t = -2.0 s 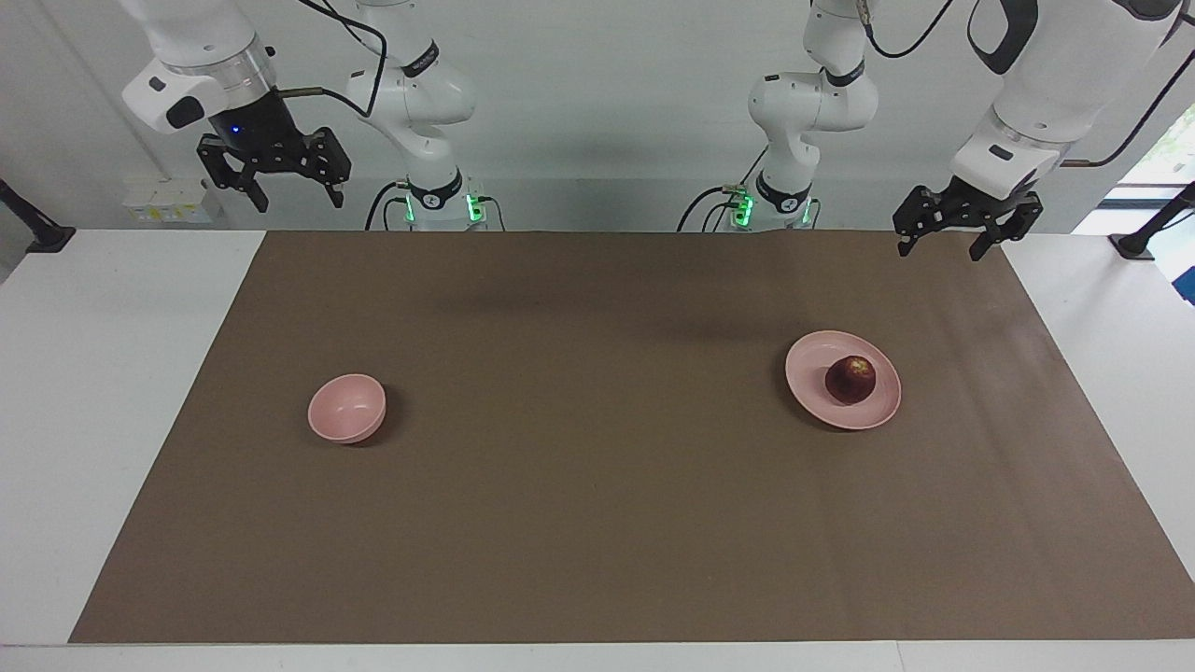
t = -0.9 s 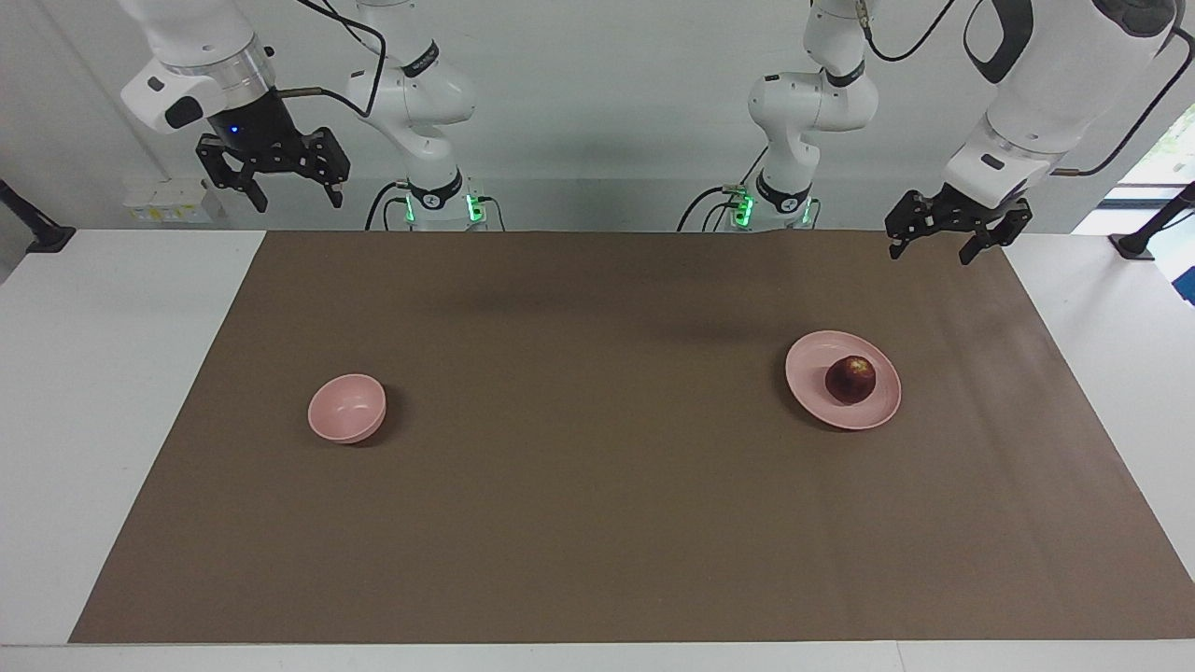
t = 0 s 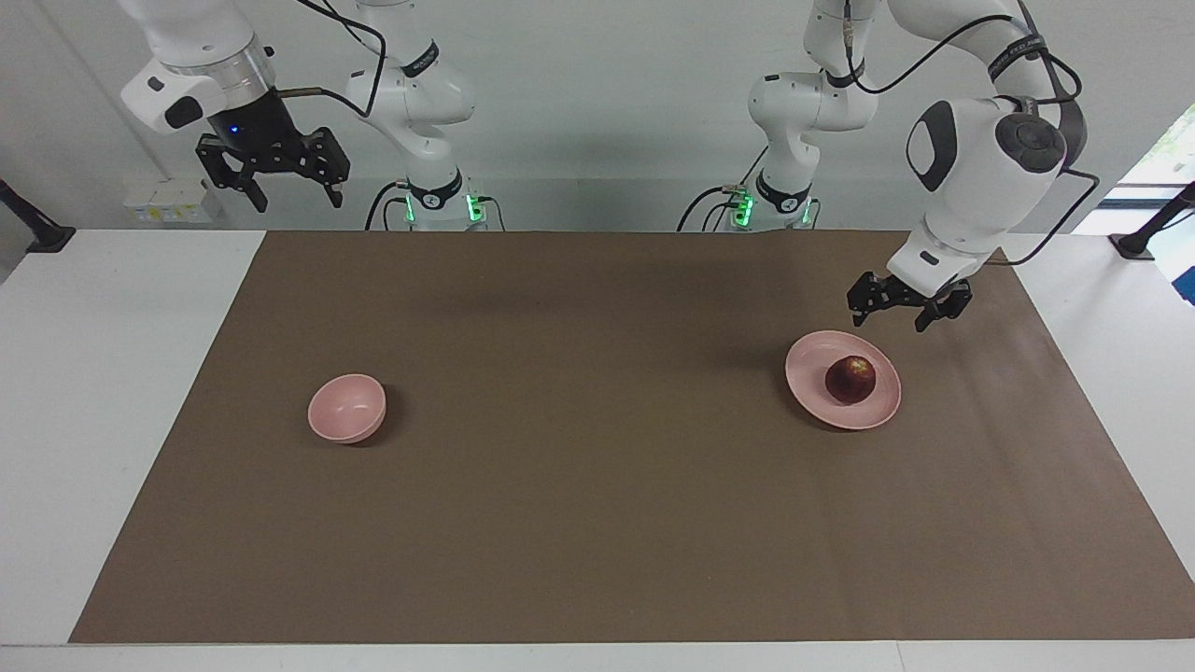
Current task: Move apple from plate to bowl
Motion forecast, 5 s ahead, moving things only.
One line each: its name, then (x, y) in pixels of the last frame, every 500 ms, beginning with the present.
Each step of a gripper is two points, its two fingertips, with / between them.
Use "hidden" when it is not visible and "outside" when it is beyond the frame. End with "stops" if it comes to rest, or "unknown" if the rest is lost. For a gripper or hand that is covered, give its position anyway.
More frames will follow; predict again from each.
dark red apple: (850, 379) (850, 379) (850, 379) (850, 379) (858, 372) (831, 385) (788, 377) (739, 338) (670, 294) (621, 243) (585, 206)
robot's left gripper: (860, 323)/(918, 328) (840, 362)/(894, 366) (827, 383)/(878, 387) (828, 383)/(870, 387) (836, 372)/(882, 378) (802, 384)/(850, 394) (763, 375)/(808, 384) (711, 338)/(753, 336) (649, 305)/(682, 292) (599, 253)/(630, 239) (567, 220)/(593, 199)
robot's right gripper: (266, 205)/(335, 202) (267, 205)/(336, 202) (272, 208)/(340, 205) (282, 209)/(350, 205) (301, 214)/(365, 205) (339, 235)/(394, 216) (382, 247)/(423, 215) (416, 237)/(450, 199) (440, 221)/(469, 179) (464, 207)/(488, 162) (478, 186)/(495, 146)

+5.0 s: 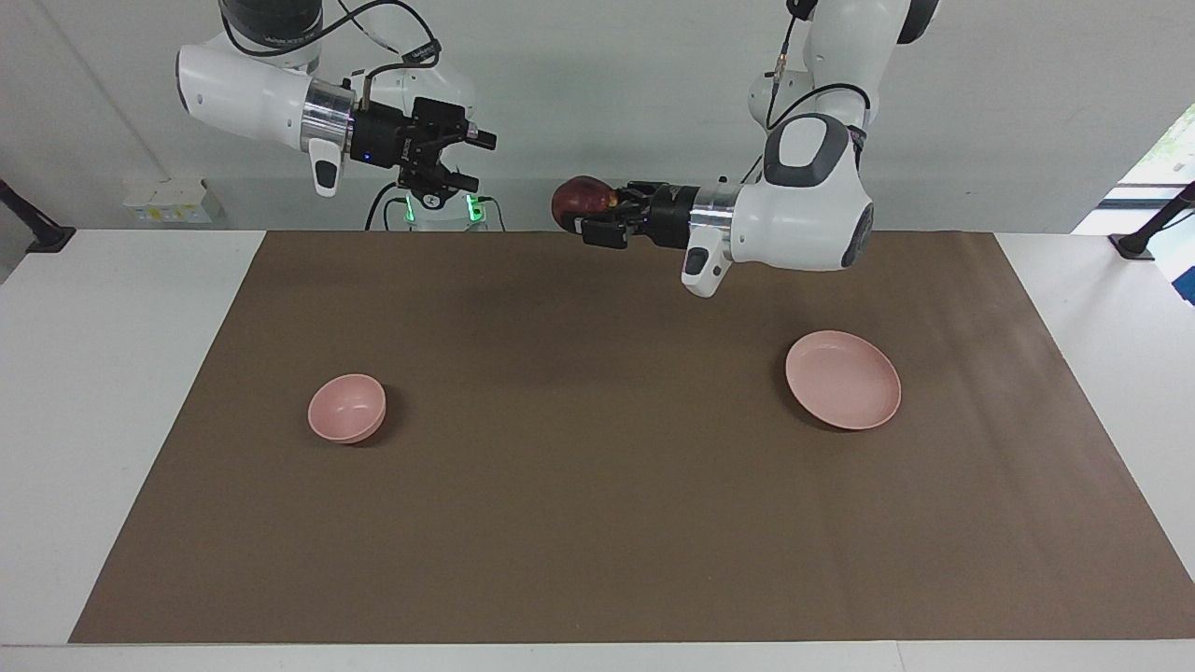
dark red apple: (583, 203) (566, 189) (546, 179) (522, 171) (502, 159) (497, 159) (493, 159) (491, 162) (480, 175) (443, 220) (392, 277)
robot's left gripper: (564, 219)/(591, 197) (549, 207)/(574, 180) (521, 196)/(546, 165) (499, 187)/(524, 157) (479, 169)/(507, 141) (472, 167)/(500, 139) (472, 170)/(499, 142) (471, 173)/(498, 145) (473, 185)/(506, 152) (503, 224)/(538, 197) (568, 281)/(603, 260)
robot's right gripper: (479, 185)/(495, 145) (485, 174)/(497, 139) (508, 181)/(523, 147) (508, 182)/(522, 148) (506, 186)/(520, 154) (498, 180)/(512, 147) (499, 174)/(513, 141) (498, 176)/(513, 147) (487, 189)/(507, 164) (437, 224)/(470, 209) (376, 286)/(420, 276)

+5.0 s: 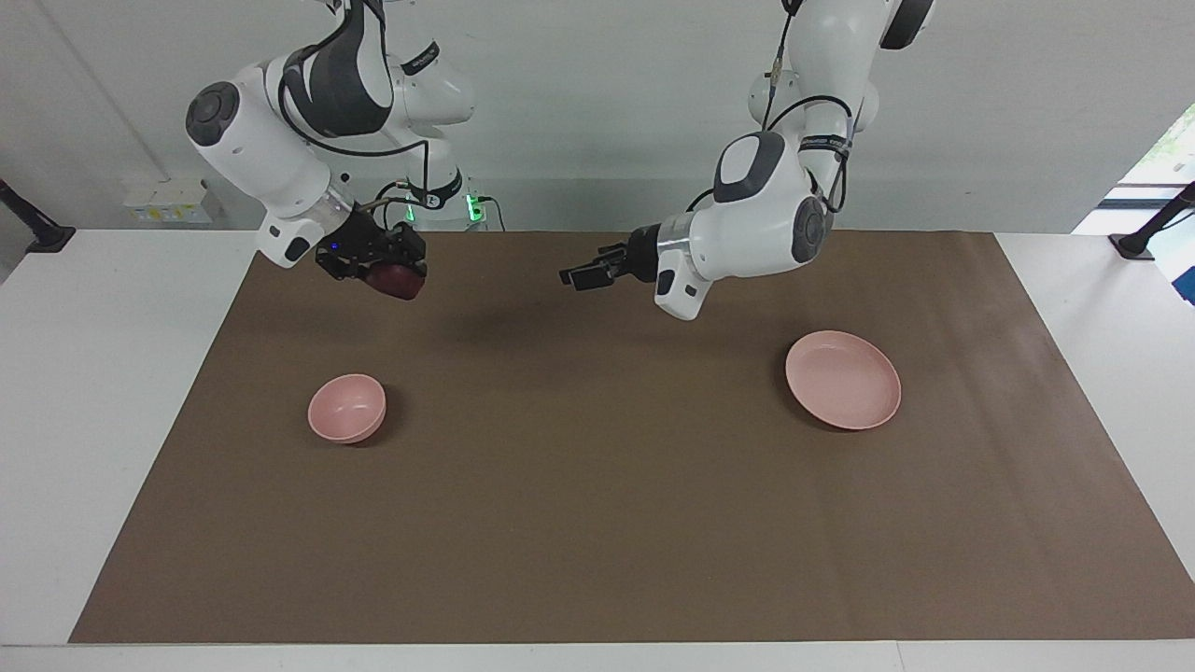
dark red apple: (394, 274) (366, 311) (337, 346) (336, 389) (333, 403) (336, 405) (342, 403) stops
robot's left gripper: (562, 276)/(597, 255) (635, 322)/(674, 308) (681, 338)/(721, 328) (729, 335)/(775, 328) (852, 333)/(908, 337) (920, 292)/(988, 296) (913, 250)/(978, 254) stops
robot's right gripper: (380, 280)/(423, 270) (329, 322)/(382, 315) (306, 354)/(359, 342) (305, 399)/(356, 384) (300, 412)/(349, 397) (305, 414)/(354, 398) (311, 413)/(359, 397) (317, 412)/(364, 396) (320, 412)/(367, 396) (314, 413)/(368, 396) (318, 402)/(375, 385)

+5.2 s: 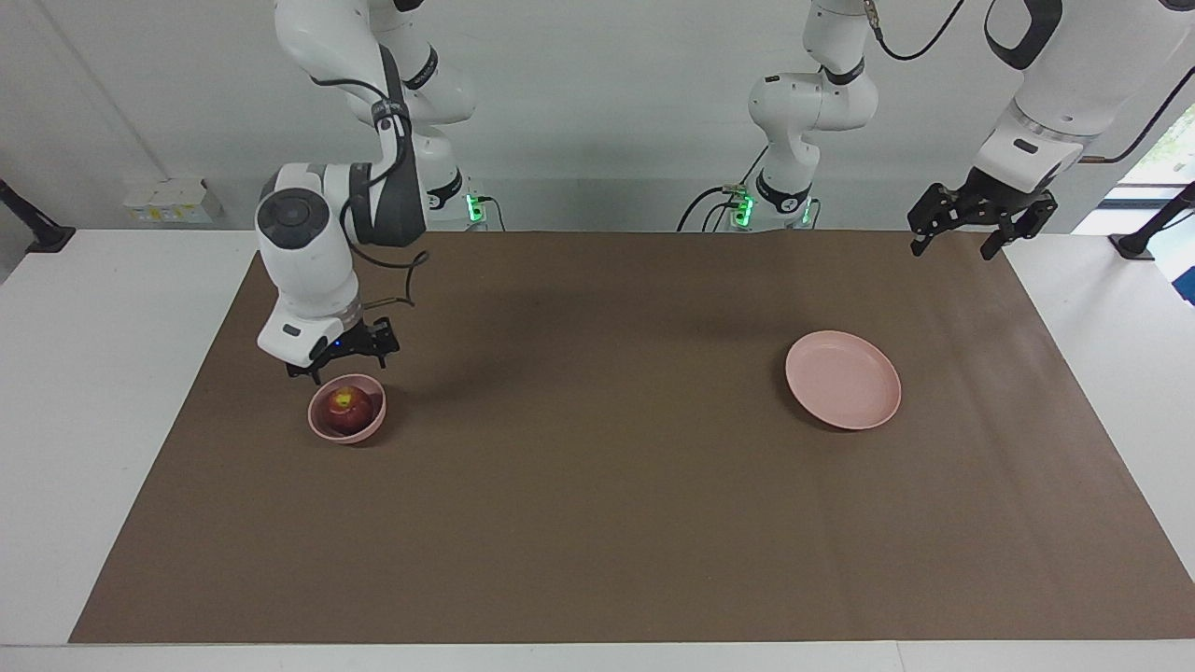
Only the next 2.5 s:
robot's right gripper: (320, 378)/(378, 364) (330, 313)/(390, 304) (305, 234)/(370, 225) (292, 207)/(359, 200) (282, 199)/(351, 193) (275, 186)/(344, 180)

